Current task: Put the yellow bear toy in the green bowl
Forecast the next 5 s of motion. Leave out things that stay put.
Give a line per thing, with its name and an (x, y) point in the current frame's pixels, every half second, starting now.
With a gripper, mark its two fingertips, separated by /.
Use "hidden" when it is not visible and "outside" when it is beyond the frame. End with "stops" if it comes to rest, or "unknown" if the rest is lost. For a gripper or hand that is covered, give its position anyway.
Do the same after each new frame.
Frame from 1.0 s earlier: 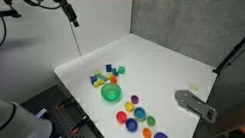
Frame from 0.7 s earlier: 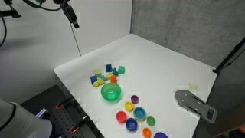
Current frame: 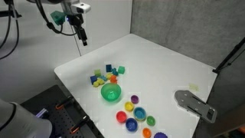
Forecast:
gripper: (85, 45)/(81, 40) (93, 57)/(89, 50) (94, 65)/(91, 58) (96, 75)/(93, 68) (96, 83)/(94, 76) (100, 84)/(98, 77) (101, 82)/(99, 76) (101, 82)/(99, 75) (101, 83)/(100, 78) (101, 81)/(100, 78) (103, 78)/(103, 76)

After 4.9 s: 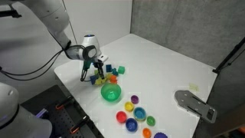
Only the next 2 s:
yellow bear toy: (101, 81) (102, 79) (106, 87) (110, 92) (112, 94)
gripper: (103, 79)/(103, 77) (104, 76)/(104, 74) (109, 86)/(109, 83) (107, 87)/(108, 81) (103, 76)/(102, 69)

